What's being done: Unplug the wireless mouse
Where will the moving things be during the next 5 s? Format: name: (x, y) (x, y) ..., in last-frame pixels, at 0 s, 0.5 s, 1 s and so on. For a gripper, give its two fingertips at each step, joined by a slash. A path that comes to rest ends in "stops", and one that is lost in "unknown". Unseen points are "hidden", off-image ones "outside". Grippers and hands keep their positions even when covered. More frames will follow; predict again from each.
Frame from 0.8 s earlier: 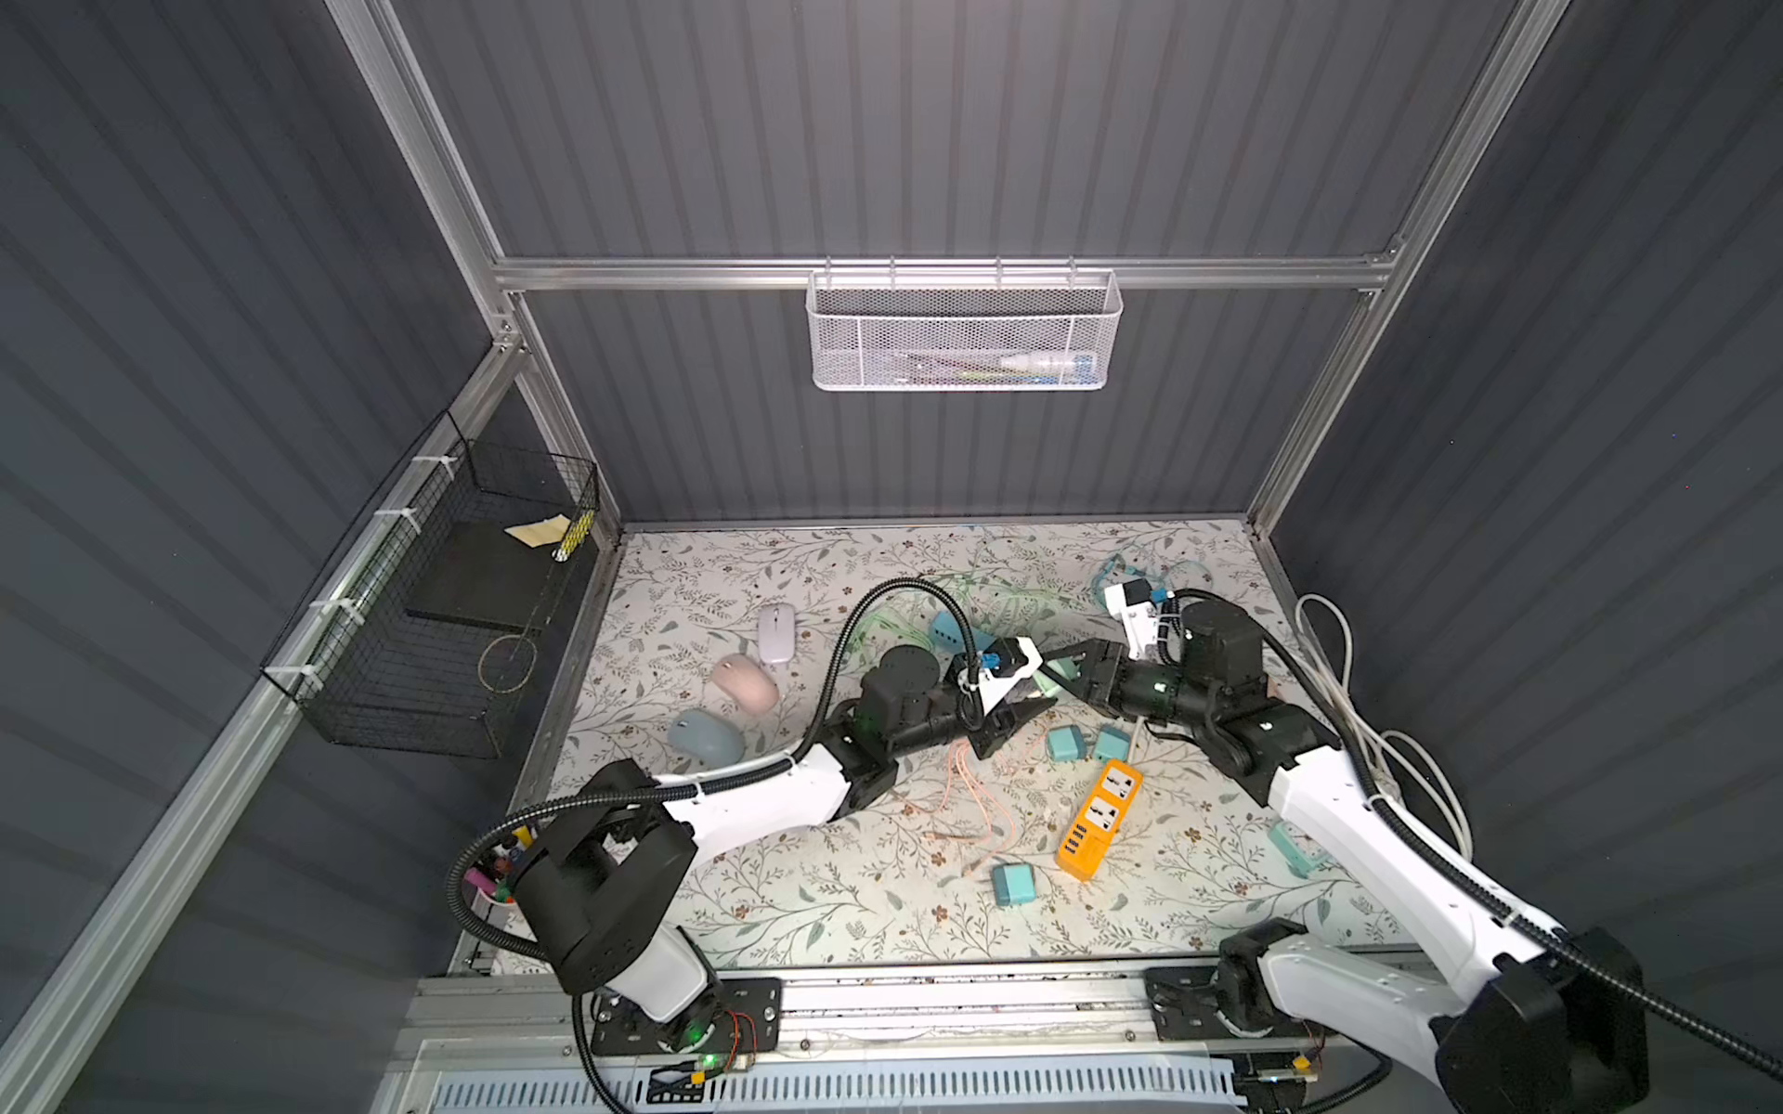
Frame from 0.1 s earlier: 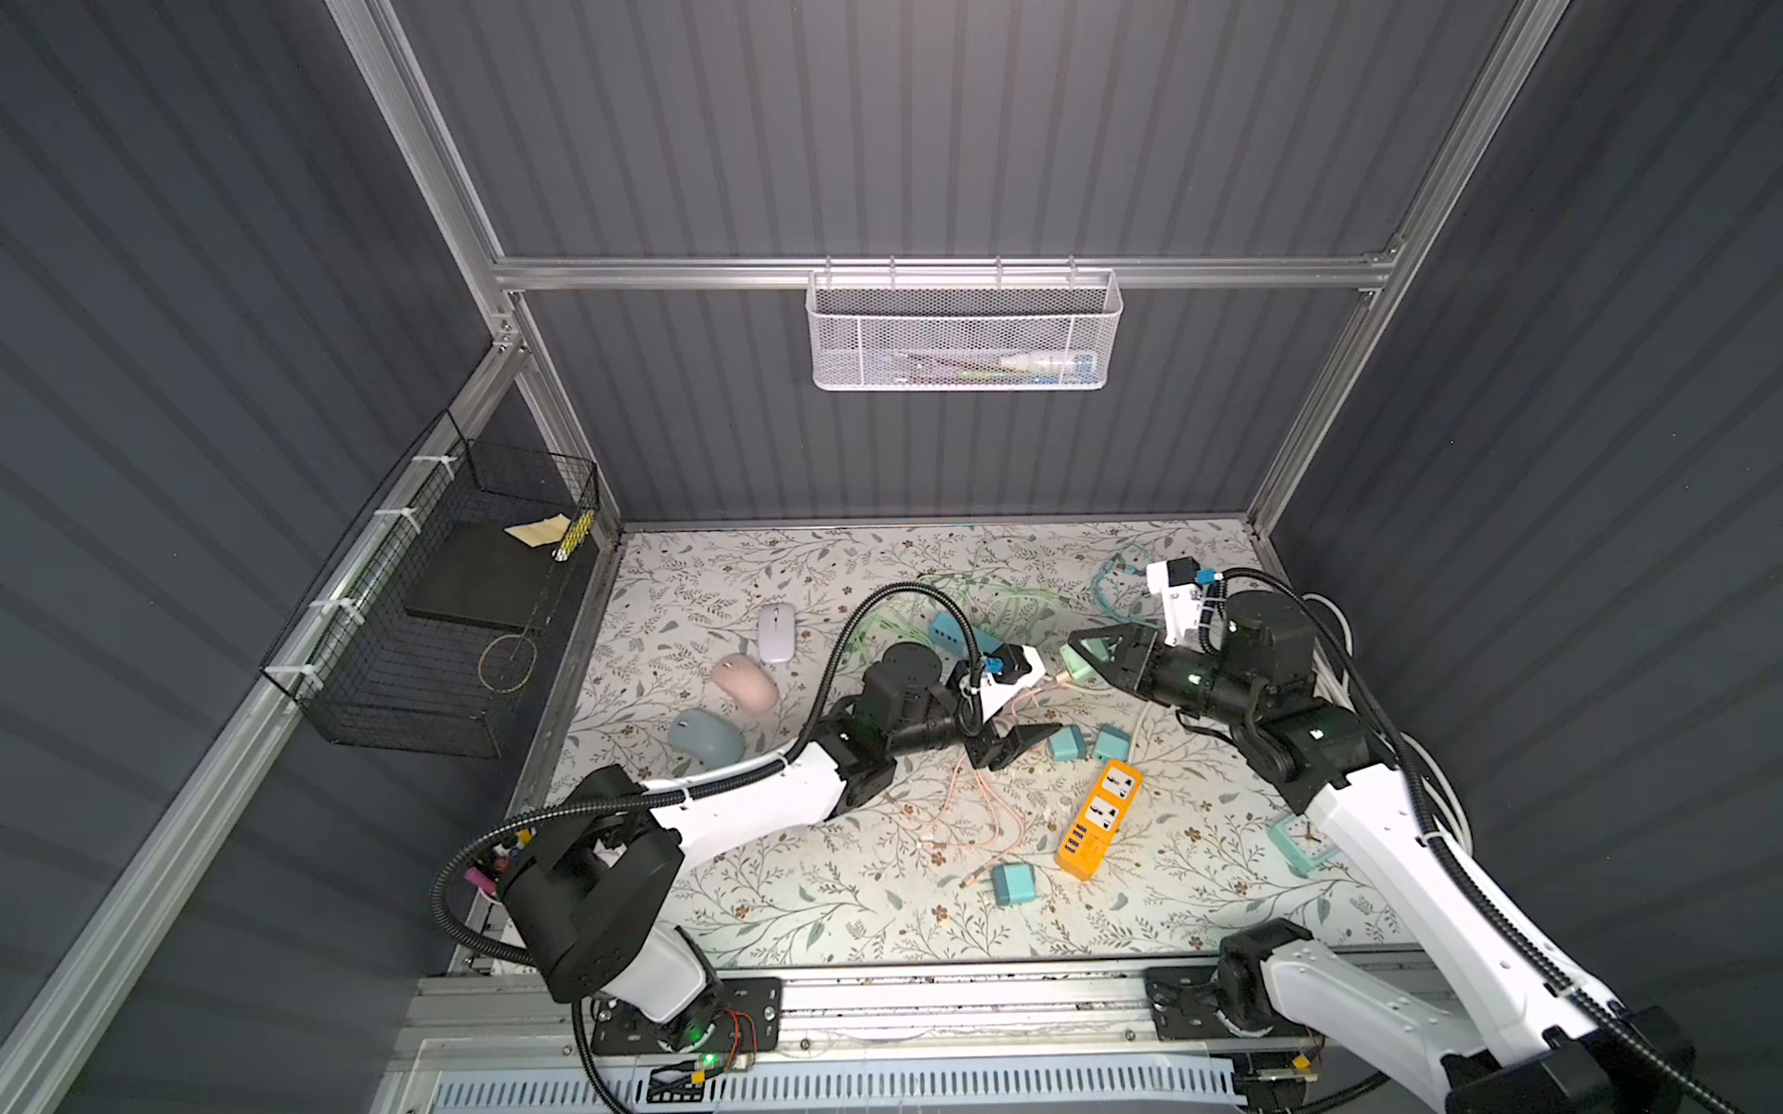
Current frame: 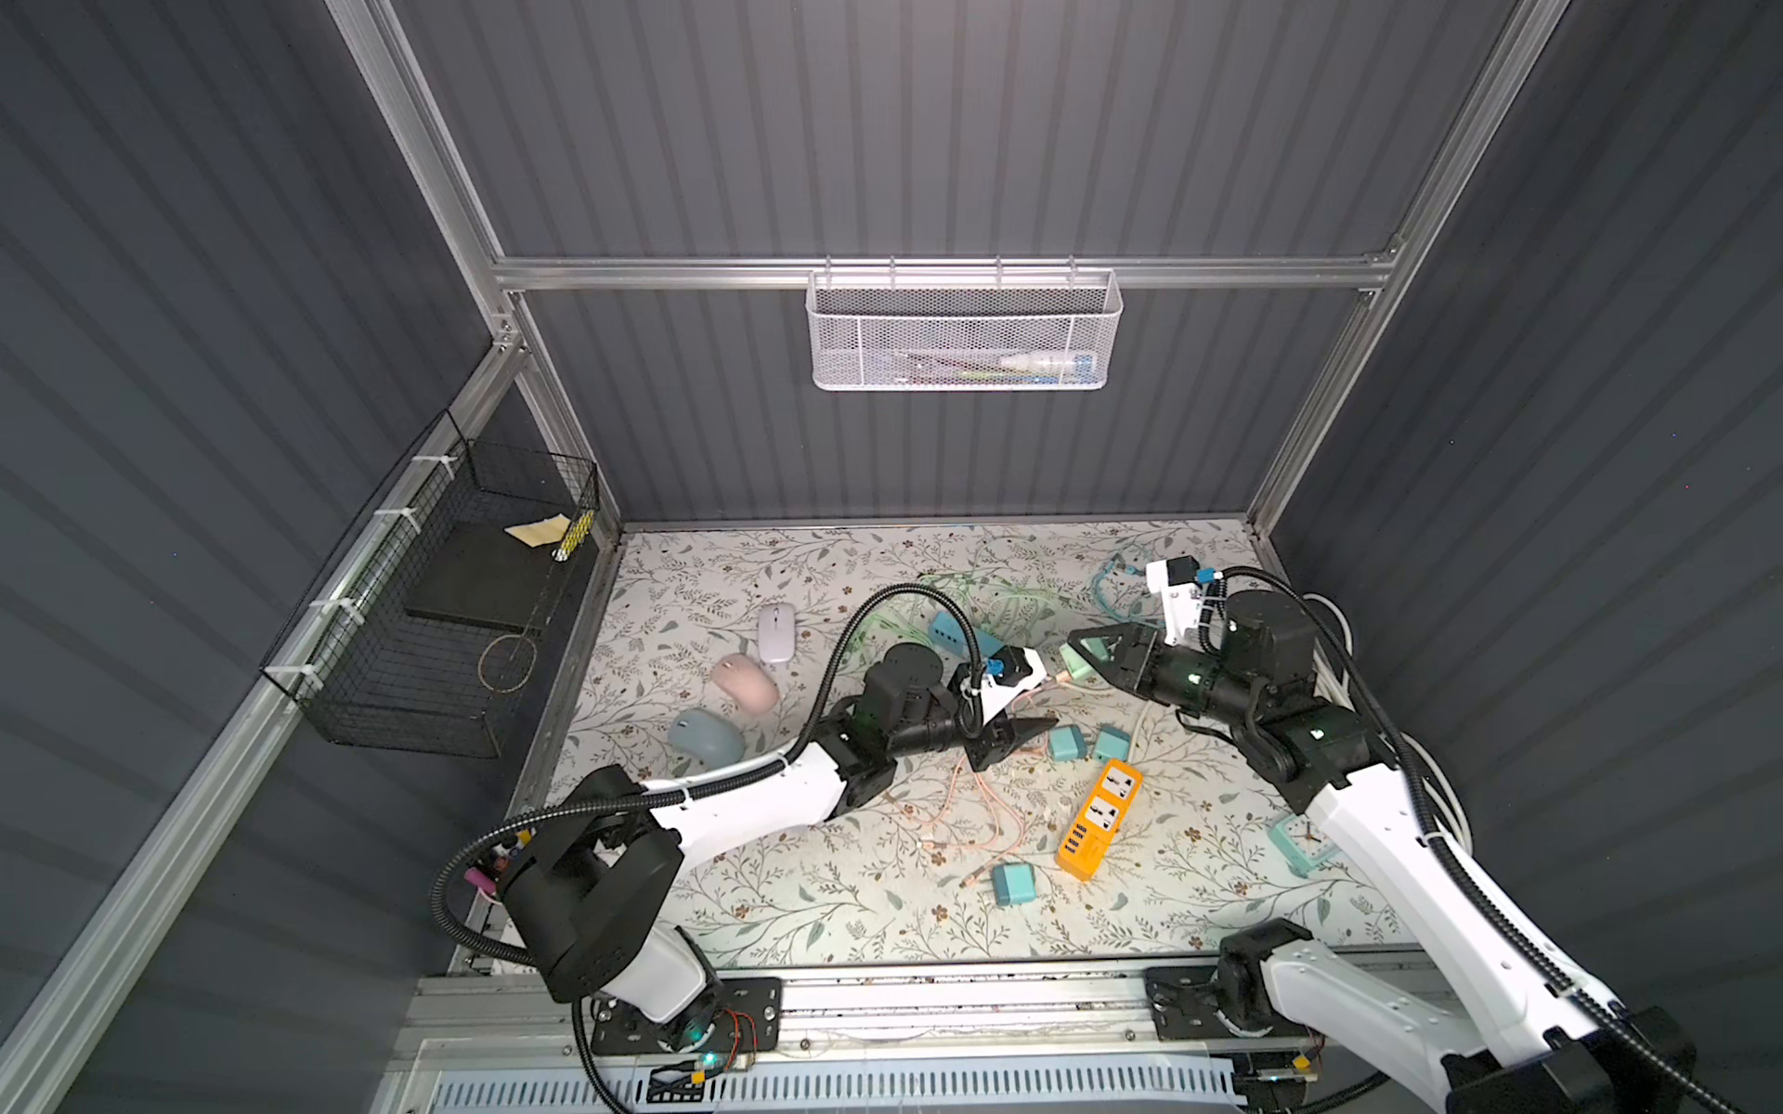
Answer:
light green USB charger: (1078, 660) (1089, 670) (1077, 689) (1046, 732) (1019, 777) (1006, 783) hidden hidden hidden hidden hidden
robot's left gripper: (1041, 689)/(1055, 720) (1062, 700)/(1062, 700) (1003, 767)/(1005, 770) (890, 630)/(893, 631) (896, 610)/(900, 612) (815, 645)/(884, 654) (769, 729)/(828, 712) (759, 741)/(820, 720) (756, 749)/(822, 727) (814, 787)/(866, 751) (834, 797)/(880, 748)
robot's right gripper: (1072, 638)/(1081, 643) (1067, 658)/(1076, 662) (1115, 610)/(1126, 615) (1027, 748)/(1040, 751) (1020, 731)/(1050, 734) (987, 753)/(1014, 744) (884, 823)/(895, 809) (882, 829)/(890, 818) (899, 816)/(899, 815) (919, 815)/(920, 814) (927, 803)/(927, 803)

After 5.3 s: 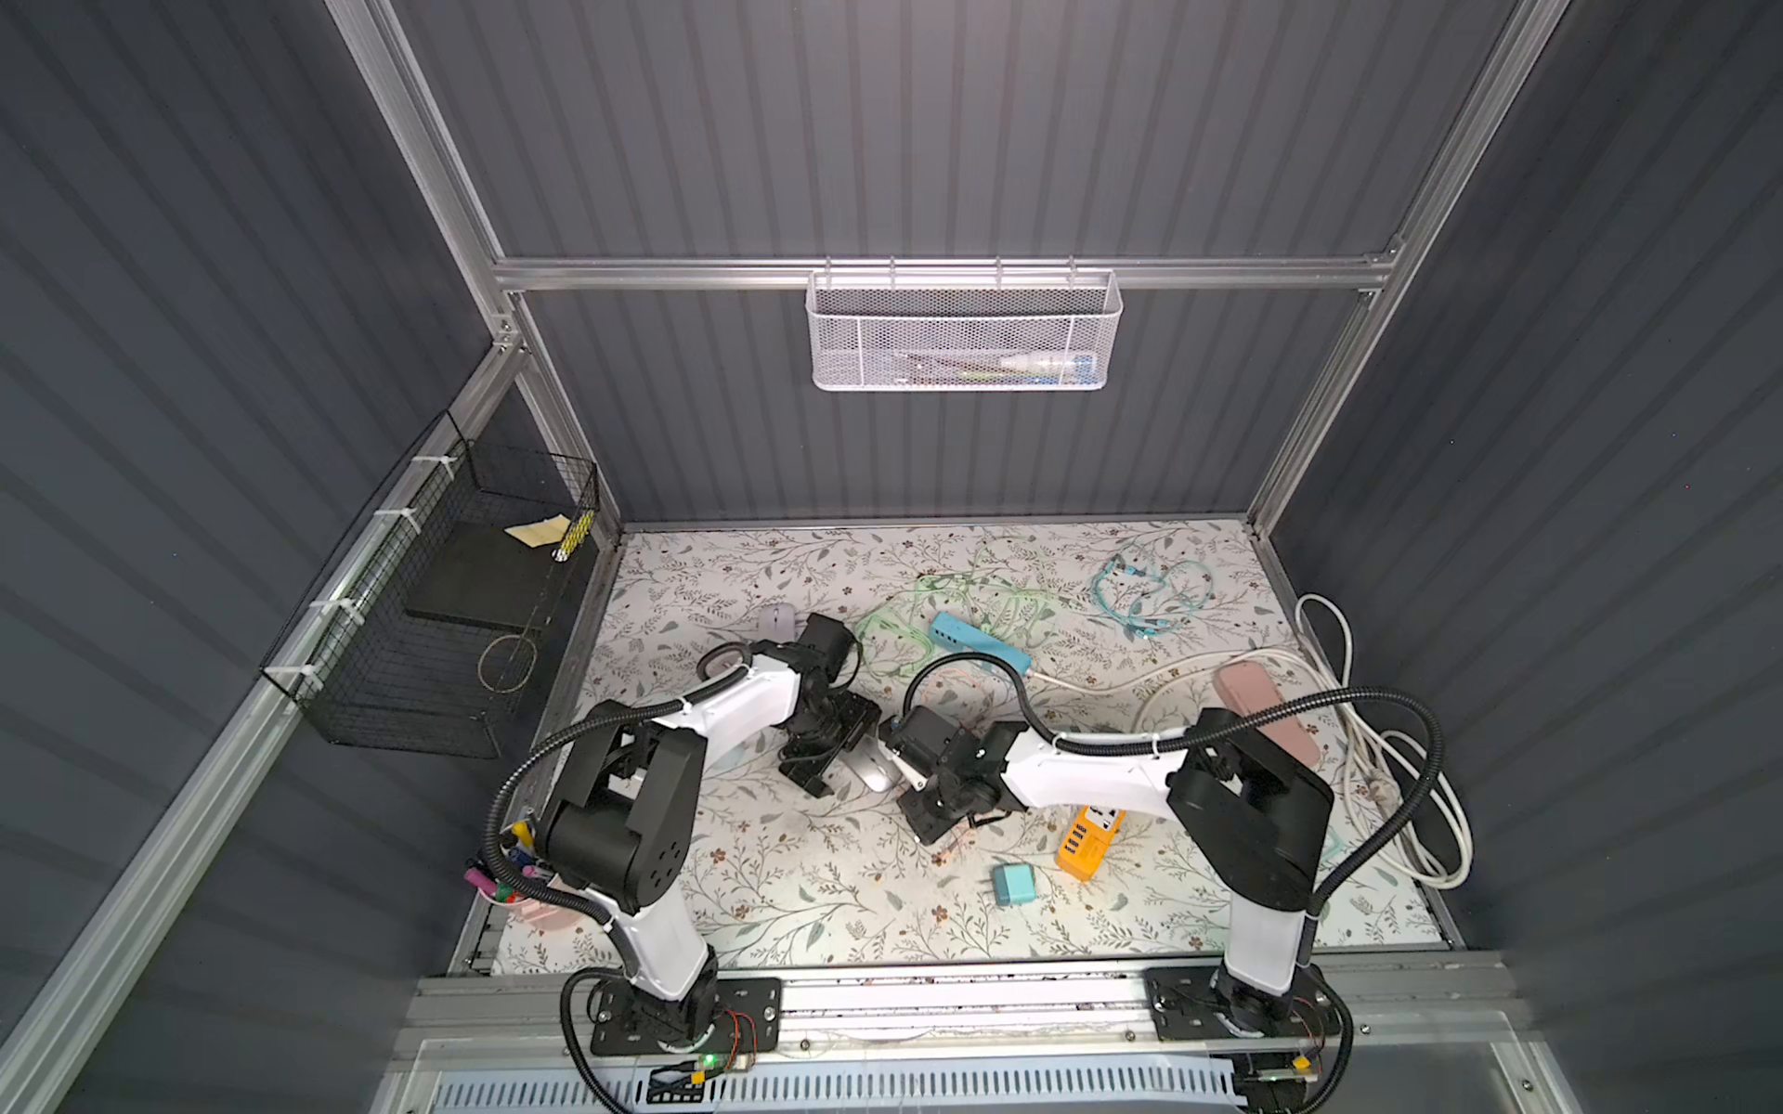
silver wireless mouse: (866, 763) (864, 758) (863, 757) (861, 755) (831, 733) (810, 714) stops
robot's left gripper: (832, 788)/(870, 736) (843, 755)/(877, 712) (840, 763)/(879, 729) (837, 753)/(864, 732) (820, 740)/(850, 720) (782, 710)/(812, 691) (792, 710)/(829, 686) (785, 696)/(843, 662) (699, 688)/(769, 673) (681, 704)/(749, 695) (678, 673)/(743, 665)
robot's right gripper: (918, 813)/(918, 813) (915, 813)/(915, 813) (915, 814)/(915, 814) (913, 813)/(913, 813) (911, 799)/(911, 799) (961, 836)/(961, 836) (926, 783)/(939, 773) (978, 732)/(1025, 711) (1142, 693)/(1216, 692) (1161, 671)/(1229, 676) (1159, 655)/(1226, 660)

